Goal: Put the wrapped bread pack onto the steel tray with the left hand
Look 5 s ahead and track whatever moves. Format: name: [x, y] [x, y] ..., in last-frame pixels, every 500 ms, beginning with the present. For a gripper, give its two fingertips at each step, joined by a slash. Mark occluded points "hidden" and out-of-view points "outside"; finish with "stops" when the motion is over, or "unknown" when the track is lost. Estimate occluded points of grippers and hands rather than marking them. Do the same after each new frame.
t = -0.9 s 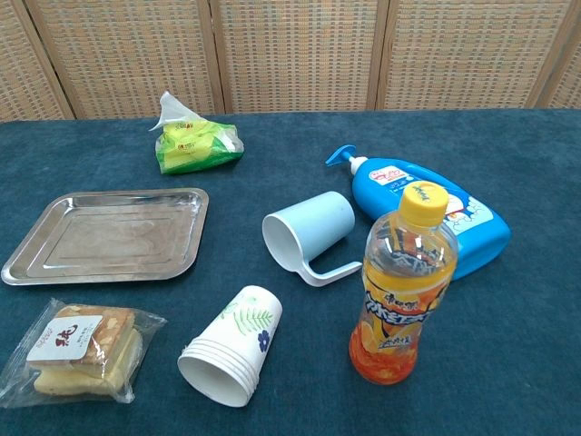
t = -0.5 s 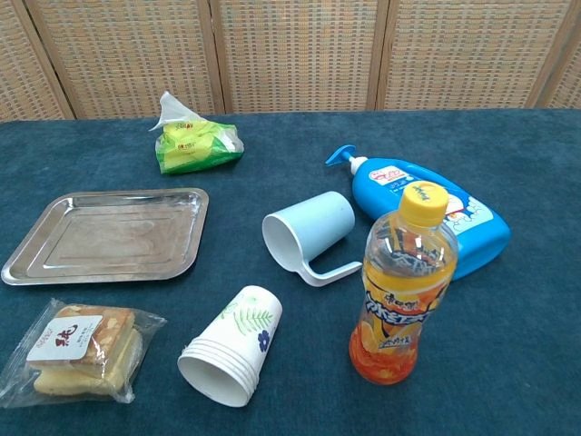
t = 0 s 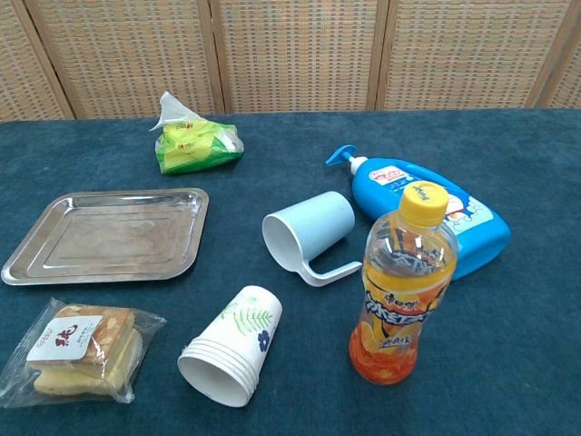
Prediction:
wrapped bread pack: [83, 352] [83, 352] [83, 352] [83, 352] [87, 341] [89, 317] [83, 296] [39, 222] [18, 176] [27, 151] [60, 235]
left gripper: outside [32, 209]/[0, 304] [58, 234]/[0, 329] [93, 277]/[12, 370] [115, 296]/[45, 367] [104, 283]/[67, 305] [96, 263]/[64, 282] [39, 190]/[18, 210] [17, 147]/[0, 168] [27, 124]/[0, 146] [59, 90]/[3, 186]

